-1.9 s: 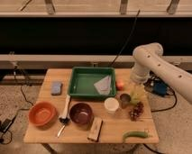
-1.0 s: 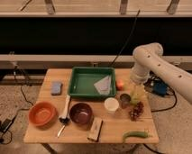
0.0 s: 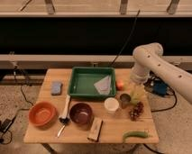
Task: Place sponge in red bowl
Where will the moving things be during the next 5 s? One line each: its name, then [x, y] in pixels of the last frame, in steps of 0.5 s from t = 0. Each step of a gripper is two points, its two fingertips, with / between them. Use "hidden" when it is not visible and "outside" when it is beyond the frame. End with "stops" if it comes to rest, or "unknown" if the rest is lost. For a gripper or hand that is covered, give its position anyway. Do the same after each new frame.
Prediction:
robot's right gripper: [135, 98]/[128, 85] [135, 98]/[128, 85] [131, 96]/[122, 83] [111, 93]/[101, 81] [95, 89]/[82, 80] [85, 90]/[70, 83] [84, 90]/[70, 83] [84, 89]/[69, 82] [76, 81]/[62, 76] [69, 81]/[54, 77] [66, 82]/[52, 80]

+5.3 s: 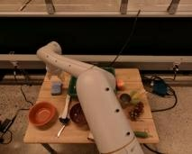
blue-grey sponge: [56, 88] [56, 88] [56, 88] [56, 88] [56, 88] [56, 88] [56, 88] [56, 88] [56, 88] [51, 87] [41, 88]
robot's right gripper: [64, 83]/[49, 81] [62, 85]/[48, 84] [63, 88]/[49, 87] [63, 88]/[49, 88] [63, 88]/[49, 88] [63, 88]/[49, 88] [61, 89]/[47, 88] [61, 91]/[47, 90] [61, 92]/[51, 92] [52, 89]/[51, 89] [40, 90]/[39, 90]

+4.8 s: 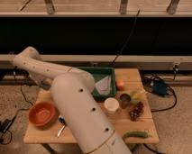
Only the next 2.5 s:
blue-grey sponge: [45, 85] [34, 94] [32, 100] [31, 105] [31, 109] [39, 112]
robot's right gripper: [46, 88]/[45, 88] [35, 96]/[34, 96] [33, 102]/[31, 103] [35, 110]/[26, 111] [40, 110]/[16, 115] [40, 110]/[15, 115]

